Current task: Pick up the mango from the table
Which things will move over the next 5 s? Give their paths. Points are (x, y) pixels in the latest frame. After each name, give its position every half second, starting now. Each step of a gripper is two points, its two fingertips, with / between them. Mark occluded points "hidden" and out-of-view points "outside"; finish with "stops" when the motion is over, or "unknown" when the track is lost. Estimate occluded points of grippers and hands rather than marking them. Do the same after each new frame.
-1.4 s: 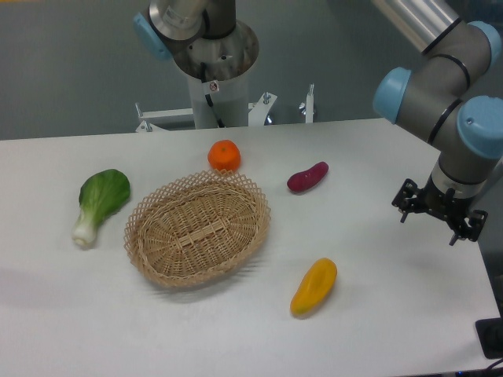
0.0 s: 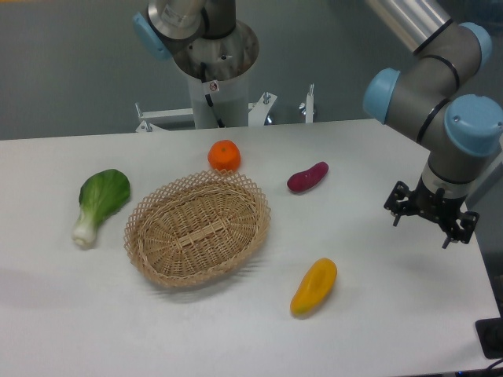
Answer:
yellow mango: (314, 287) (314, 287) (314, 287) (314, 287) (314, 287) (314, 287) (314, 286) (314, 282) (332, 277) (378, 259) (400, 249)
gripper: (446, 242)/(401, 222) (394, 258)/(353, 234) (356, 285)/(315, 263) (341, 302)/(300, 282) (334, 308)/(293, 288) (329, 308)/(289, 289) (320, 303)/(290, 288) (314, 298)/(299, 291) (333, 293)/(316, 286) (384, 269)/(365, 264) (414, 256)/(395, 249)

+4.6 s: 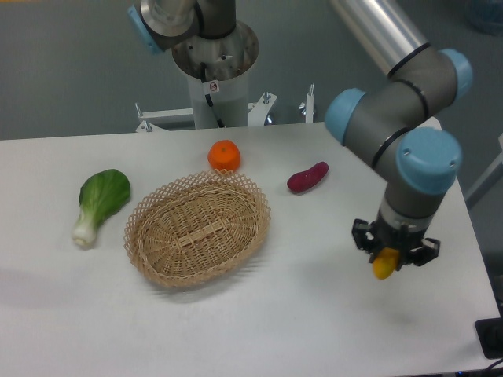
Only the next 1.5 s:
yellow mango: (388, 254) (404, 247) (416, 241) (415, 241)
gripper: (394, 264)/(375, 258) (416, 255)/(396, 248) (423, 251)/(402, 244) (422, 251)/(401, 243)

